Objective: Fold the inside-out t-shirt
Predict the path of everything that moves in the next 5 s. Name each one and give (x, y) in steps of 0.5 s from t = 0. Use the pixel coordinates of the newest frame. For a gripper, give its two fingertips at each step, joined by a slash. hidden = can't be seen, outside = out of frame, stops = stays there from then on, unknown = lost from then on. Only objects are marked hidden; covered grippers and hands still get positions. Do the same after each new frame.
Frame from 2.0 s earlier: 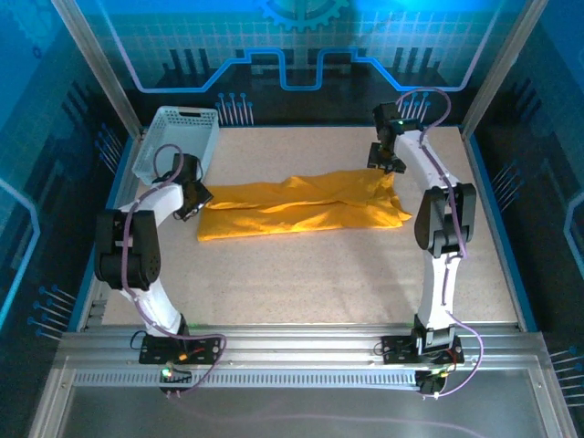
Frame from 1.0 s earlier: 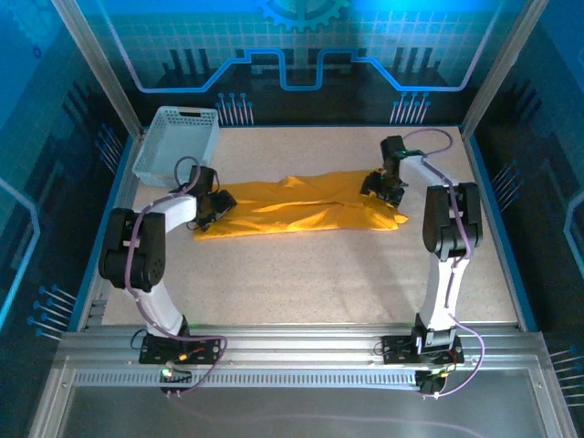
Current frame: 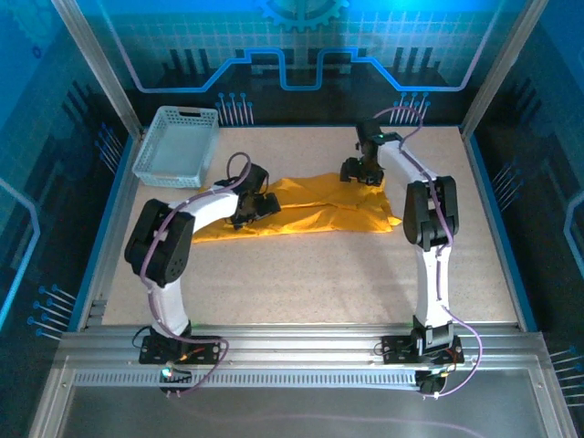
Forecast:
yellow t-shirt: (299, 207) (320, 210) (324, 211) (324, 210) (328, 221) (323, 231) (320, 235) (315, 231) (308, 227) stops
robot's left gripper: (246, 221)/(272, 210) (258, 207)/(284, 197) (262, 190)/(290, 182) (250, 186)/(274, 173) (270, 168)/(292, 155) (272, 175)/(298, 165) (272, 189)/(298, 180) (285, 173)/(309, 164) (281, 168)/(304, 157) (240, 228)/(270, 219) (251, 286)/(275, 282)
robot's right gripper: (346, 180)/(365, 183) (388, 206)/(405, 217) (366, 188)/(386, 195) (370, 210)/(388, 219) (360, 247)/(380, 258) (336, 248)/(359, 252) (359, 267)/(382, 272) (344, 283)/(367, 287) (315, 275)/(338, 276) (342, 284)/(364, 286) (338, 290)/(355, 292)

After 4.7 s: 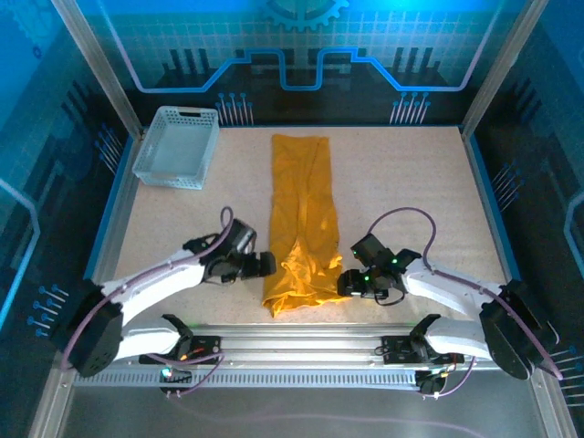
yellow t-shirt: (304, 225) (304, 225) (304, 225) (304, 225) (305, 232) (306, 237) (302, 214) (300, 198) (298, 191) (297, 183) (297, 183)
robot's left gripper: (241, 272)/(270, 267) (254, 295)/(276, 292) (257, 297)/(273, 294) (274, 301)/(282, 300) (277, 306)/(278, 306) (272, 303)/(272, 303) (273, 250)/(274, 250) (275, 195)/(275, 195) (273, 163)/(273, 163) (274, 146)/(275, 146) (265, 156)/(272, 148)
robot's right gripper: (342, 290)/(363, 292) (339, 291)/(354, 292) (341, 292)/(352, 293) (330, 301)/(337, 301) (346, 301)/(349, 301) (355, 303)/(358, 304) (337, 243)/(340, 243) (327, 184)/(330, 185) (324, 152)/(326, 152) (322, 137)/(324, 137) (327, 144)/(338, 147)

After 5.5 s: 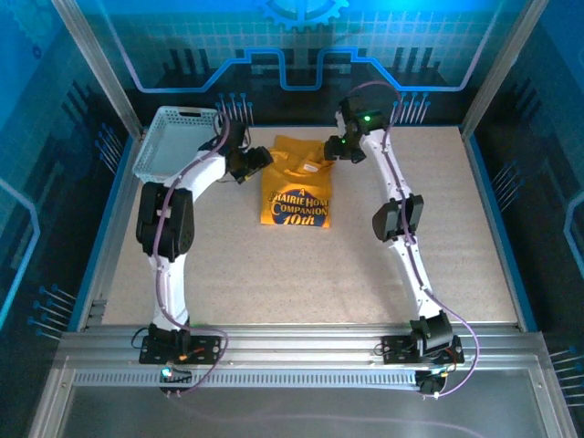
yellow t-shirt: (297, 183) (297, 183) (294, 204) (292, 224) (293, 235) (293, 245) (293, 247) (293, 247) (293, 247) (293, 247) (291, 238)
robot's left gripper: (251, 174)/(268, 163) (281, 193)/(299, 186) (280, 228)/(300, 223) (281, 279)/(304, 281) (248, 229)/(270, 223) (249, 225)/(268, 223) (255, 227)/(266, 226) (251, 225)/(267, 224) (257, 218)/(263, 217) (259, 220)/(259, 220) (251, 200)/(251, 200)
robot's right gripper: (328, 158)/(343, 158) (335, 155)/(353, 151) (360, 152)/(386, 148) (341, 200)/(363, 198) (321, 214)/(338, 211) (312, 215)/(327, 213) (319, 218)/(329, 216) (321, 218)/(330, 216) (324, 217)/(327, 217) (325, 215)/(325, 215) (332, 203)/(332, 203)

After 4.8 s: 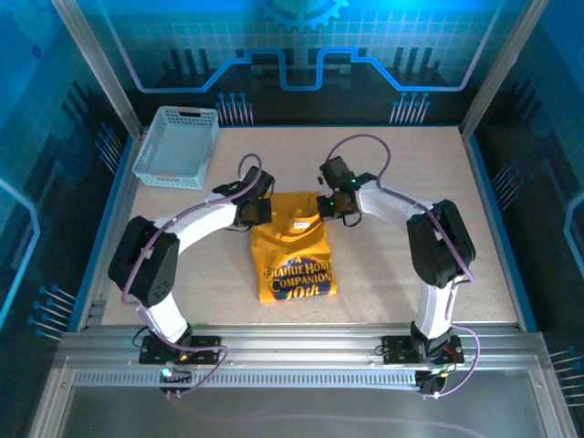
yellow t-shirt: (293, 246) (289, 227) (294, 219) (294, 216) (294, 215) (294, 215) (295, 214) (297, 214) (300, 211) (307, 197) (307, 194)
robot's left gripper: (257, 216)/(258, 216) (247, 186)/(247, 186) (261, 180)/(262, 180) (242, 184)/(264, 175) (257, 194)/(272, 187) (266, 184)/(271, 182) (260, 180)/(272, 174) (261, 194)/(268, 191) (275, 176)/(275, 176) (286, 153)/(286, 153) (283, 182)/(283, 182)
robot's right gripper: (327, 212)/(327, 212) (334, 176)/(334, 176) (331, 173)/(332, 173) (329, 177)/(347, 176) (321, 191)/(339, 193) (324, 192)/(327, 192) (325, 179)/(327, 179) (325, 185)/(327, 185) (327, 183)/(328, 183) (337, 159)/(338, 159) (336, 182)/(337, 182)

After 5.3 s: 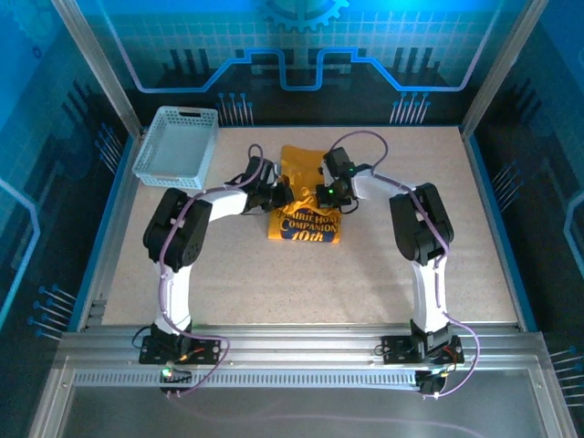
yellow t-shirt: (306, 195) (306, 243) (309, 247) (308, 236) (307, 228) (303, 229) (301, 226) (297, 221) (293, 217) stops
robot's left gripper: (291, 199)/(292, 199) (288, 255)/(288, 255) (282, 219)/(283, 219) (274, 195)/(275, 195) (264, 196)/(264, 196) (260, 203)/(260, 203) (260, 196)/(261, 196) (254, 178)/(254, 178) (243, 189)/(257, 180) (244, 190)/(262, 180) (255, 187)/(268, 179)
robot's right gripper: (321, 203)/(322, 203) (332, 249)/(332, 249) (337, 205)/(338, 205) (336, 186)/(336, 185) (323, 177)/(323, 177) (315, 181)/(316, 181) (318, 182)/(318, 182) (319, 173)/(319, 173) (315, 182)/(329, 179) (310, 175)/(327, 173) (302, 182)/(316, 180)

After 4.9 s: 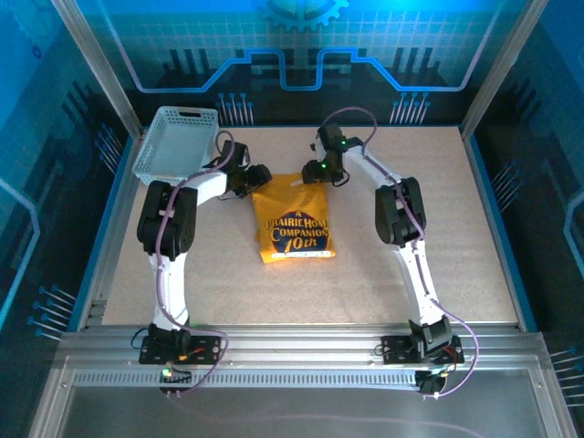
yellow t-shirt: (293, 217) (292, 218) (293, 219) (293, 182) (298, 180) (310, 232) (315, 263) (312, 261) stops
robot's left gripper: (253, 188)/(268, 179) (261, 185)/(265, 183) (264, 181)/(266, 180) (265, 145)/(266, 144) (262, 133)/(263, 132) (291, 238)/(292, 238) (287, 250)/(288, 250) (279, 241)/(280, 240) (245, 228)/(268, 219) (275, 266)/(296, 261) (263, 275)/(284, 268)
robot's right gripper: (306, 181)/(322, 180) (300, 183)/(304, 183) (310, 181)/(311, 181) (314, 149)/(316, 149) (317, 140)/(319, 140) (336, 226)/(337, 226) (340, 240)/(342, 240) (330, 230)/(331, 230) (336, 217)/(357, 214) (326, 251)/(342, 250) (330, 259)/(350, 260)

